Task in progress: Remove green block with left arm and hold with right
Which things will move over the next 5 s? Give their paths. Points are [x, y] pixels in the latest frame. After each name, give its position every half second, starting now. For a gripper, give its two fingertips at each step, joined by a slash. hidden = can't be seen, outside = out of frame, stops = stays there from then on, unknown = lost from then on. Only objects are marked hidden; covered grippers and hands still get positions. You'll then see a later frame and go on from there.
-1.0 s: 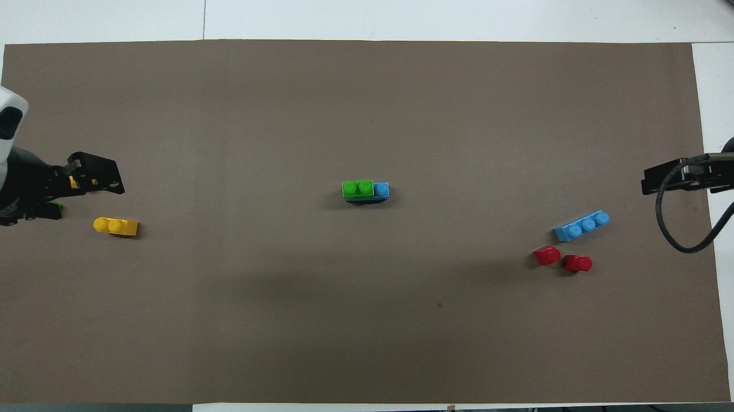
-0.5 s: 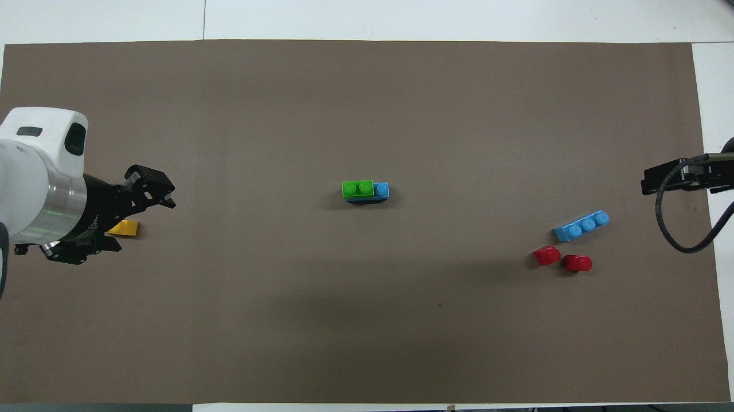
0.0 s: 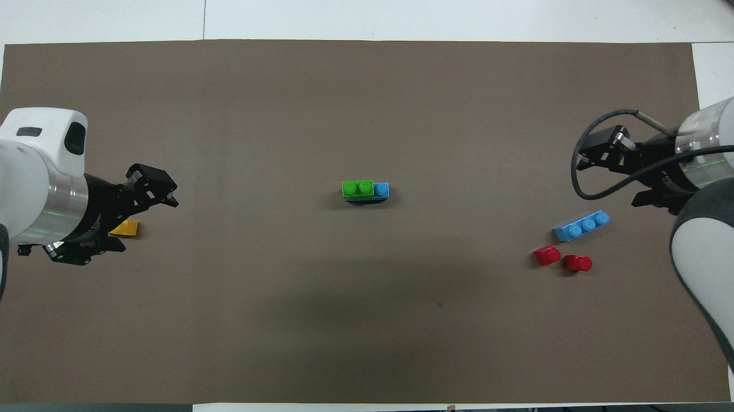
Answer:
robot's left gripper: [170, 201]/[121, 242] [188, 195]/[147, 242] [266, 202]/[247, 256] [304, 214]/[296, 268] [321, 190]/[326, 240] [333, 171]/[342, 217] [340, 161]/[349, 204] [339, 163]/[351, 204] [348, 172]/[360, 213] [349, 176]/[360, 216] [353, 185]/[359, 213]
robot's right gripper: [629, 198]/[579, 164] [555, 219]/[535, 165] [491, 218]/[484, 168] [439, 219]/[435, 173] [413, 214]/[411, 172] [396, 213]/[395, 172] [391, 215]/[389, 175] [389, 214]/[387, 175] [386, 206]/[384, 184] [383, 203]/[381, 189] [381, 202]/[380, 187]

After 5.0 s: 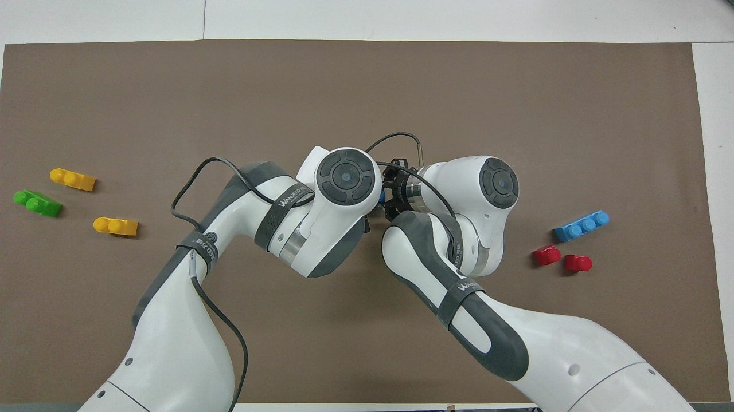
green block: hidden hidden hidden [294, 173] [239, 168] [160, 165] [134, 163] [136, 161] [139, 156] stops
long blue block: [366, 197] hidden [371, 195] [422, 179] [492, 178] [532, 183] stops
robot's left gripper: [352, 185]/[359, 213] [355, 189]/[359, 204] [346, 183]/[350, 200] [311, 172]/[313, 189] [241, 156]/[239, 173] [156, 157]/[149, 173] [136, 153]/[129, 167] [140, 150]/[133, 164] [144, 141]/[131, 165] [138, 122]/[114, 154] [113, 126]/[68, 146]
robot's right gripper: [381, 202]/[380, 187] [381, 203]/[380, 188] [382, 201]/[382, 187] [419, 181]/[416, 167] [526, 179]/[521, 165] [553, 185]/[549, 171] [570, 186]/[558, 153] [662, 189]/[616, 158] [731, 212]/[662, 207] [716, 190]/[649, 187] [720, 191]/[652, 187]

